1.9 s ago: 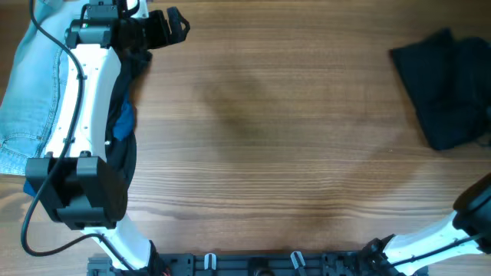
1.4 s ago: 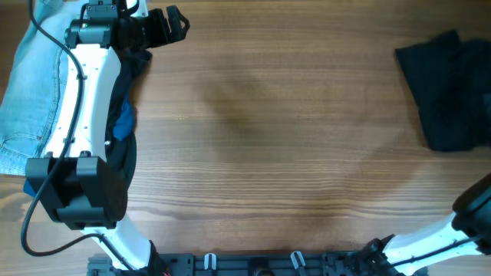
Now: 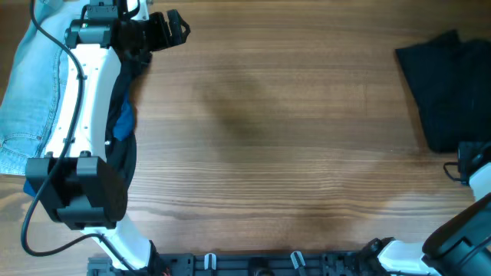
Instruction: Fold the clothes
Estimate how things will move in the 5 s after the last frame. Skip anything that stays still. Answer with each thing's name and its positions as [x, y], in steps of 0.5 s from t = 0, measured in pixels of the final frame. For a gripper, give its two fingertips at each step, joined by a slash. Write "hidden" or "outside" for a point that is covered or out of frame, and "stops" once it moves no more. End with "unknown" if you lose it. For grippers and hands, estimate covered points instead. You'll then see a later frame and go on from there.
folded black garment: [453, 92] [453, 92] [453, 89] [452, 80] stops
robot's left gripper: [156, 39]/[189, 30] [156, 40]/[189, 30] [156, 40]/[189, 30] [156, 41]/[189, 32] [156, 42]/[189, 32] [156, 44]/[189, 34] [157, 44]/[190, 34] [156, 33]/[189, 25] [160, 27]/[203, 39] [152, 35]/[196, 42] [141, 40]/[187, 39]
robot's right gripper: [474, 157]/[474, 157] [470, 156]/[470, 156] [460, 131]/[460, 132] [452, 123]/[452, 124] [475, 126]/[475, 127] [488, 119]/[488, 120] outside outside [460, 56]/[483, 53] outside [440, 19]/outside

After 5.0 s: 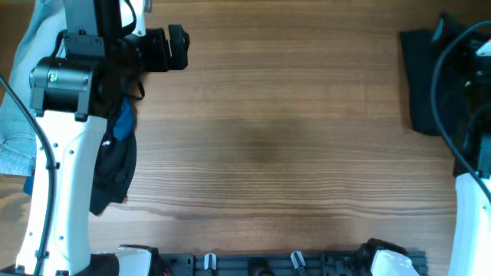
robot's left gripper: [141, 40]/[187, 39] [141, 44]/[187, 43] [141, 44]/[187, 43] [112, 31]/[164, 31] [90, 87]/[143, 93] [115, 130]/[160, 135] [132, 144]/[171, 147] stops
robot's right gripper: [440, 19]/outside [417, 43]/[464, 56] [401, 52]/[442, 64] [391, 60]/[429, 72] [391, 61]/[429, 73] [391, 61]/[429, 73] [391, 61]/[429, 73] [391, 61]/[429, 73] [391, 61]/[429, 73] [380, 49]/[424, 57] [387, 73]/[447, 67]

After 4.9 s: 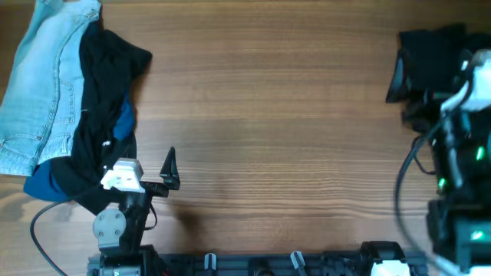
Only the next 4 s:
robot's right gripper: [401, 53]/[462, 53] [356, 125]/[406, 116] [348, 139]/[394, 131] [342, 144]/[385, 136] stops

